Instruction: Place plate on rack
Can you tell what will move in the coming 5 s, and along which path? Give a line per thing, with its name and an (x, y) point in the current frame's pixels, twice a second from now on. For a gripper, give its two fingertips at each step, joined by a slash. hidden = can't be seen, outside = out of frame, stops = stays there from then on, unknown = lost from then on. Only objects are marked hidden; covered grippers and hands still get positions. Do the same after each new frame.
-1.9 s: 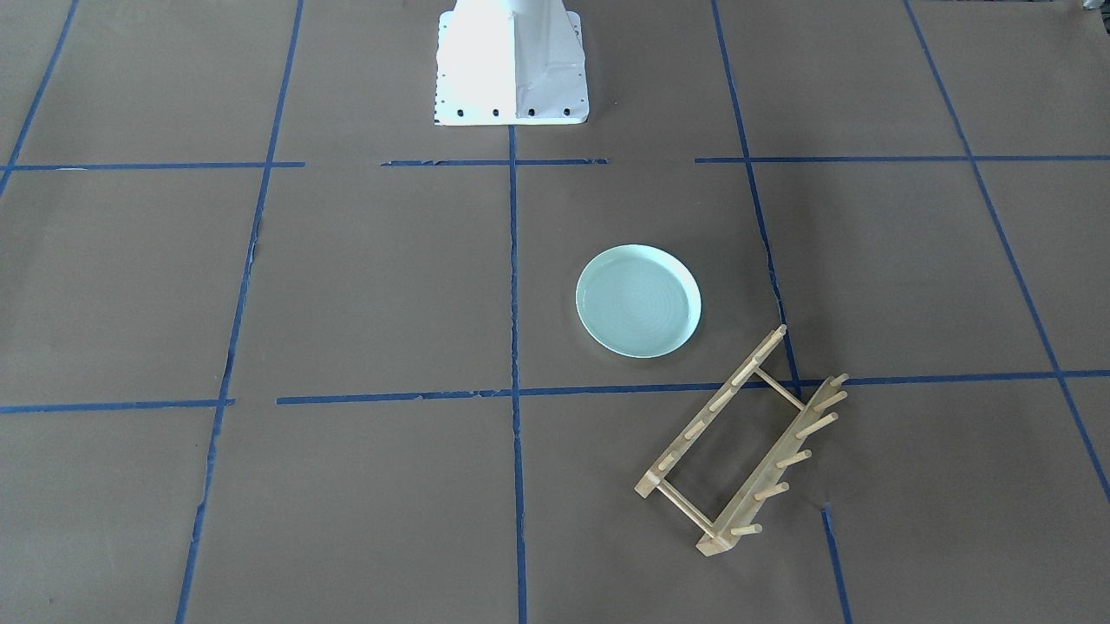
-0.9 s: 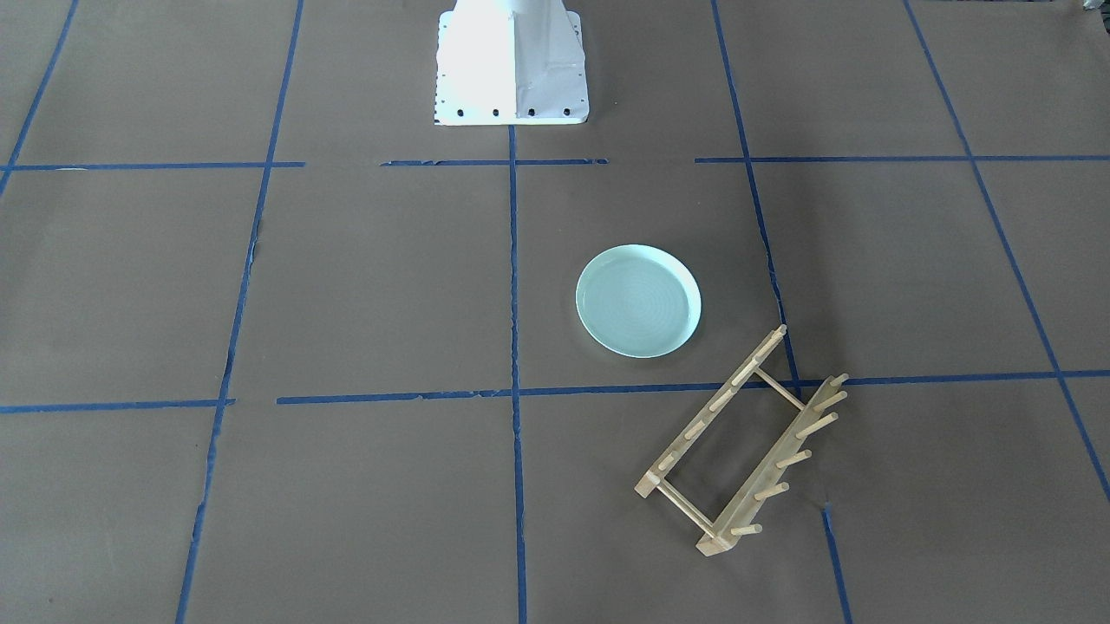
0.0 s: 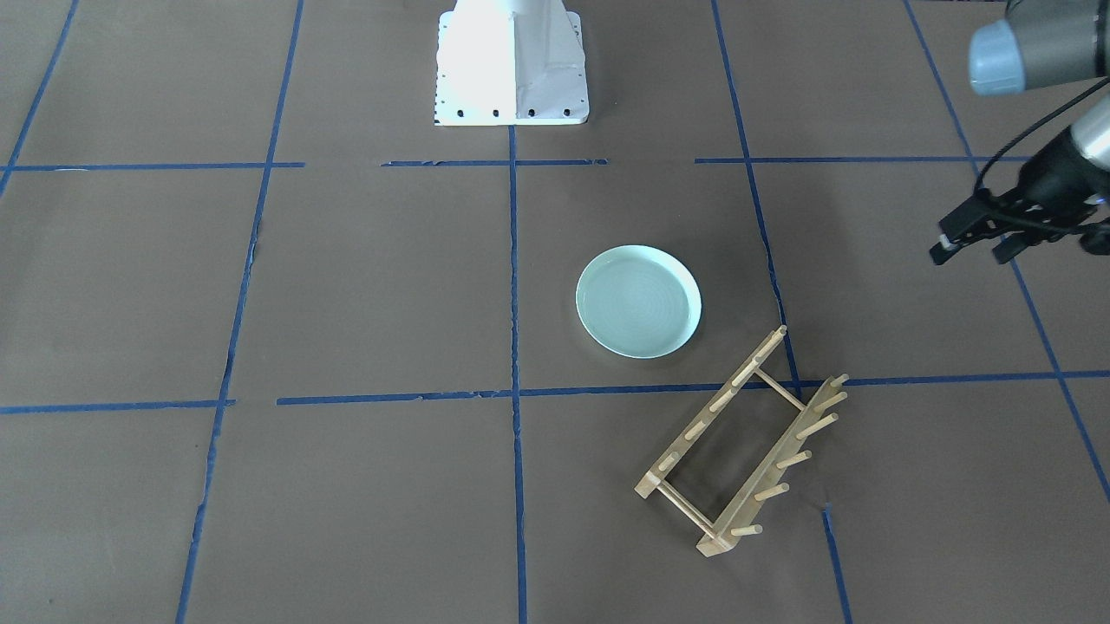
pale green plate: (638, 302) (638, 302) (638, 302) (638, 302) (638, 302) (641, 301) (645, 300) (658, 302) (674, 305) (719, 346) (783, 421)
robot's left gripper: (986, 259)/(928, 259) (757, 261)/(697, 269) (651, 257)/(591, 267) (624, 291)/(569, 301) (618, 302)/(564, 308) (611, 310)/(562, 314) (596, 312)/(574, 314) (582, 310)/(580, 310) (595, 292)/(594, 292) (721, 339)/(721, 340) (815, 423)/(815, 424)

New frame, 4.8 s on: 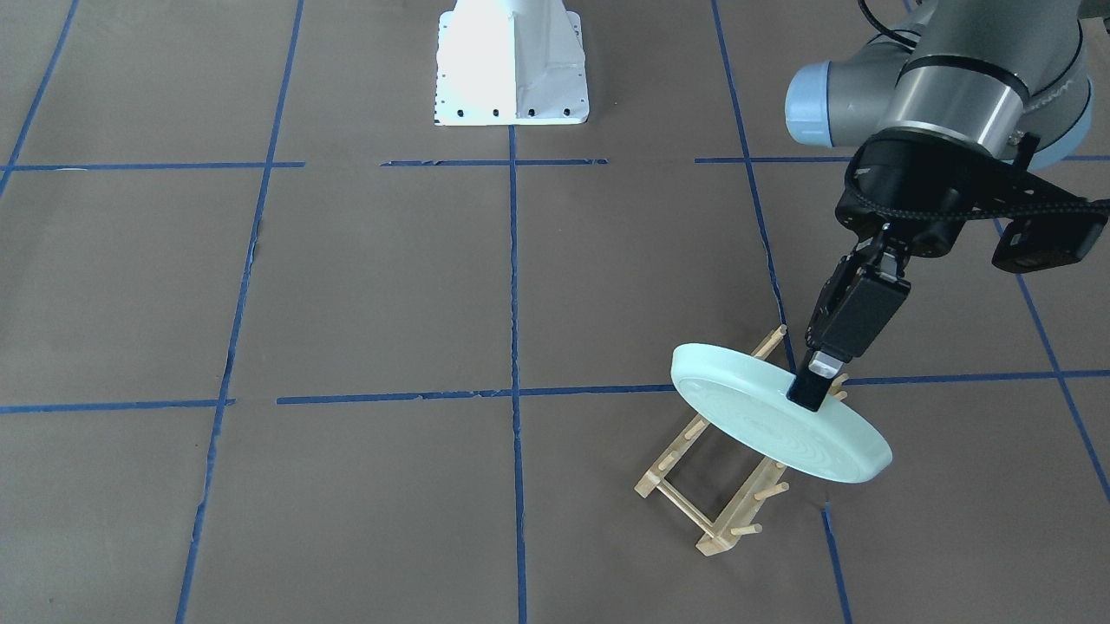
pale green plate: (780, 413) (788, 439) (785, 455) (765, 453) (753, 457) (750, 465) (740, 466) (733, 467) (731, 472) stops
robot's left gripper: (800, 402)/(800, 403) (823, 449)/(824, 449) (805, 451)/(805, 452) (770, 445)/(770, 445) (756, 449)/(756, 449) (748, 458)/(748, 458) (735, 459)/(734, 460) (729, 459)/(728, 459) (753, 450)/(743, 457) (888, 407)/(856, 416) (1080, 350)/(1013, 348)

